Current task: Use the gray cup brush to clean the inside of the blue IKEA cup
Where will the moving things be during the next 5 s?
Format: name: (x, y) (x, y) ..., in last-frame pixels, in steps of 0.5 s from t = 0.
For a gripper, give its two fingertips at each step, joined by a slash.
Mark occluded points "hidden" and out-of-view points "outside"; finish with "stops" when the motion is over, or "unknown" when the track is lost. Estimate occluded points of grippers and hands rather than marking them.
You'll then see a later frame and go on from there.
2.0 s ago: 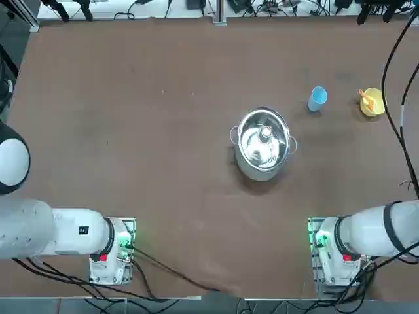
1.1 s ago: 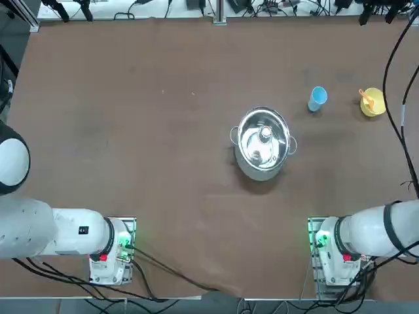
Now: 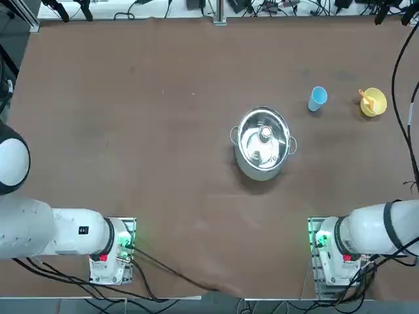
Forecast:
right gripper: (377, 24)/(404, 25) (376, 25)/(403, 26) (378, 41)/(404, 38) (372, 59)/(397, 55) (360, 76)/(381, 73) (349, 82)/(365, 81) (353, 88)/(367, 86) (354, 91)/(367, 88) (355, 93)/(367, 91) stops

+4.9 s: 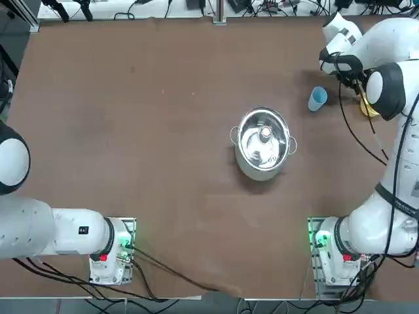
orange cup brush: (367, 99) (367, 101) (367, 101) (367, 101) (369, 95) (372, 88) (374, 76) (361, 68) (338, 68) (328, 76) (323, 88)
right gripper: (357, 94)/(365, 92) (359, 94)/(363, 93) (359, 95)/(363, 93) (359, 95)/(363, 94) (362, 89)/(366, 87) (367, 80)/(370, 79) (371, 67)/(375, 66) (360, 56)/(365, 56) (339, 56)/(344, 56) (330, 65)/(335, 65) (325, 78)/(329, 78)

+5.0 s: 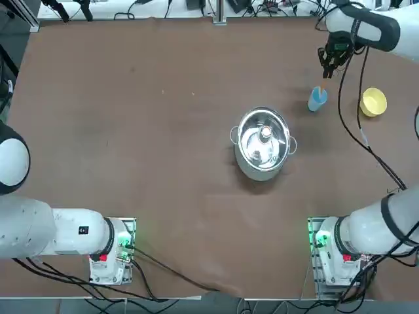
orange cup brush: (323, 88) (323, 91) (323, 93) (322, 92) (318, 91) (318, 94) (321, 96) (324, 95) (323, 92) (318, 90) (316, 93)
right gripper: (325, 78)/(329, 78) (324, 81)/(328, 81) (325, 83)/(329, 83) (323, 82)/(328, 82) (319, 81)/(324, 81) (319, 84)/(323, 85) (322, 86)/(326, 87) (325, 85)/(330, 85) (325, 82)/(329, 82) (319, 81)/(324, 81) (317, 83)/(322, 83)

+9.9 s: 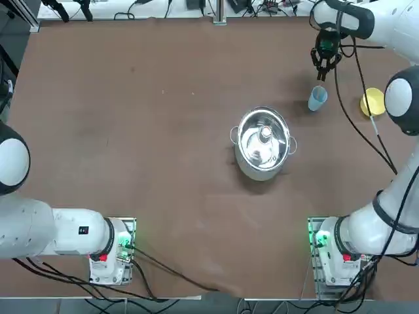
orange cup brush: (319, 90) (320, 92) (321, 94) (321, 94) (320, 90) (319, 87) (316, 87) (330, 81) (351, 78) (361, 82) (367, 89)
right gripper: (319, 80)/(323, 80) (320, 82)/(324, 83) (320, 85)/(325, 85) (320, 84)/(325, 84) (320, 80)/(325, 80) (318, 76)/(323, 77) (316, 76)/(320, 76) (329, 69)/(334, 69) (348, 65)/(353, 64) (357, 70)/(362, 70) (363, 79)/(368, 78)

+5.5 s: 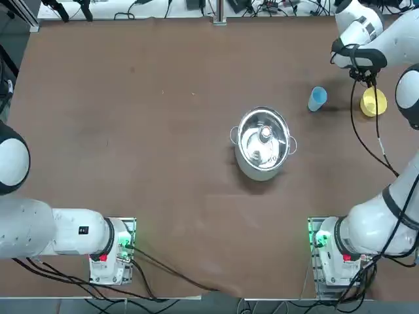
right gripper: (369, 87)/(374, 86) (369, 90)/(374, 88) (368, 92)/(373, 91) (367, 95)/(373, 93) (361, 98)/(376, 91) (351, 92)/(371, 84) (345, 67)/(365, 60) (337, 37)/(358, 33) (336, 21)/(357, 18) (336, 11)/(359, 9) outside

